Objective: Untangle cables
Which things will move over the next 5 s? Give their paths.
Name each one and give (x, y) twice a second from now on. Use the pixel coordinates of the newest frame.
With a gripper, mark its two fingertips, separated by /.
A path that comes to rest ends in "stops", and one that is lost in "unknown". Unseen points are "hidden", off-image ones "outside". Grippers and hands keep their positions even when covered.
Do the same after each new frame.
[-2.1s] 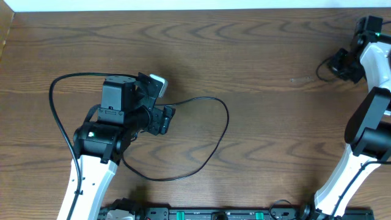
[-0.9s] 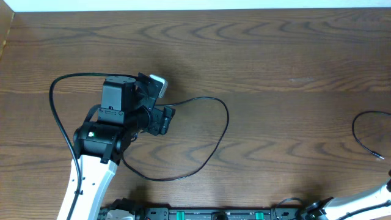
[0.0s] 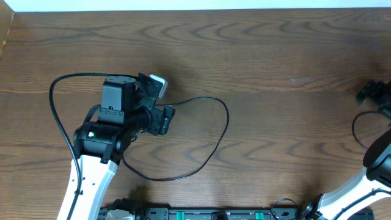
black cable with silver plug: (374, 131) (374, 131) (374, 131) (377, 136) (380, 141) (385, 126) (389, 110) stops
robot's left gripper: (152, 100)/(174, 111) (152, 100)/(174, 111) (152, 101)/(174, 111) (152, 101)/(174, 112) (151, 103)/(173, 113) (151, 105)/(173, 115) (151, 105)/(173, 115) (138, 98)/(161, 105) (105, 101)/(133, 97) (102, 104)/(130, 95) (102, 104)/(131, 95)
robot's right gripper: (362, 105)/(390, 124) (344, 131)/(362, 141) (349, 130)/(361, 139) (361, 132)/(366, 137) (372, 131)/(372, 131) outside outside (333, 76)/(355, 94) (245, 91)/(271, 87) (217, 112)/(244, 106) (213, 133)/(238, 126)

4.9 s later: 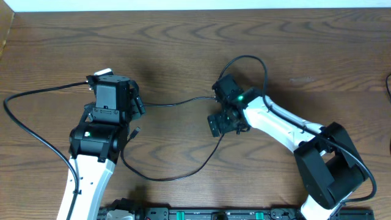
black USB cable: (175, 138) (175, 138) (175, 139) (175, 142) (209, 119) (284, 104) (358, 89) hidden hidden (388, 83) (388, 83)
robot's left gripper: (102, 104)/(131, 95) (102, 104)/(131, 95) (102, 104)/(131, 95) (102, 104)/(131, 95) (101, 104)/(131, 95) (101, 104)/(131, 95) (103, 104)/(133, 95) (115, 102)/(145, 98) (119, 106)/(149, 105) (119, 104)/(149, 103) (117, 101)/(148, 100)
robot's right gripper: (213, 130)/(239, 123) (216, 134)/(235, 129) (212, 133)/(225, 129) (215, 135)/(215, 135) (262, 65)/(262, 65) outside outside (367, 44)/(377, 49) (272, 51)/(283, 50) (265, 85)/(279, 79) (279, 157)/(315, 147)

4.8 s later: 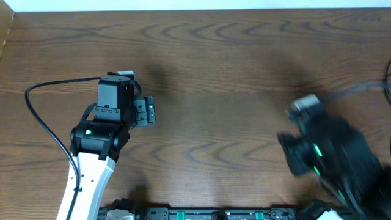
robot's left gripper: (119, 102)/(149, 102) (117, 100)/(147, 100) (117, 101)/(147, 100) (117, 101)/(147, 100) (117, 101)/(147, 100) (117, 98)/(148, 97) (116, 94)/(149, 93) (118, 89)/(152, 88) (134, 106)/(163, 103) (137, 107)/(165, 105) (139, 127)/(166, 126)
robot's right gripper: (278, 135)/(297, 128) (255, 144)/(286, 137) (245, 136)/(273, 130) (250, 147)/(278, 141) (250, 147)/(278, 140) (282, 124)/(313, 127) (327, 118)/(357, 134) (332, 119)/(361, 136) stops

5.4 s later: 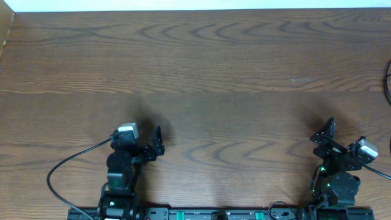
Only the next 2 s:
robot's left gripper: (130, 129)/(158, 127) (118, 129)/(147, 125) (114, 125)/(145, 123) stops

